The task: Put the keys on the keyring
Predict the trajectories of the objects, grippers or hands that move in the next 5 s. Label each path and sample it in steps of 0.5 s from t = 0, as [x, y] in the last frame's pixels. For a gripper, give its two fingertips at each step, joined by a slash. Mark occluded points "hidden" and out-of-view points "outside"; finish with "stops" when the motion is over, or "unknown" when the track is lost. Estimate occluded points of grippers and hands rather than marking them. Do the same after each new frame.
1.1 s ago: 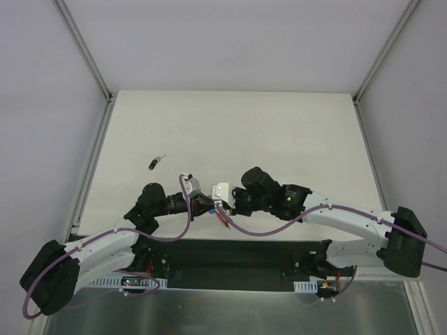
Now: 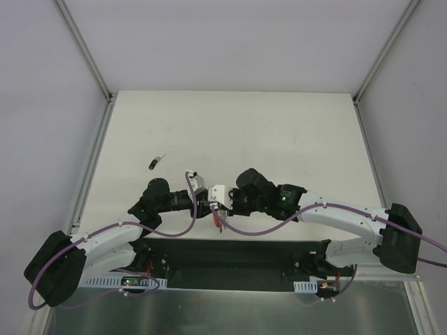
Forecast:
red-handled metal keyring holder: [219, 218] [219, 218] [221, 218] [223, 218] [223, 209] [231, 180] [256, 140] [263, 145] [270, 151] [275, 155] [275, 155]
key with blue tag: hidden hidden hidden hidden hidden [223, 176] [250, 147] [270, 151] [290, 155] [304, 158] [304, 158]
robot's left gripper: [220, 197]/[221, 203] [223, 201]/[224, 206] [224, 206]/[224, 206] [222, 201]/[222, 201] [219, 193]/[221, 199] [196, 173]/[211, 189] [182, 178]/[201, 188] [179, 178]/[199, 185] [152, 161]/[175, 162] [105, 163]/[130, 161] [116, 168]/[142, 167]
robot's right gripper: [227, 206]/[227, 206] [227, 206]/[227, 206] [227, 206]/[227, 206] [230, 206]/[230, 206] [230, 205]/[230, 205] [240, 164]/[240, 164] [269, 146]/[269, 146] [263, 173]/[279, 170] [302, 143]/[330, 147] [353, 164]/[385, 175] [358, 176]/[388, 190]

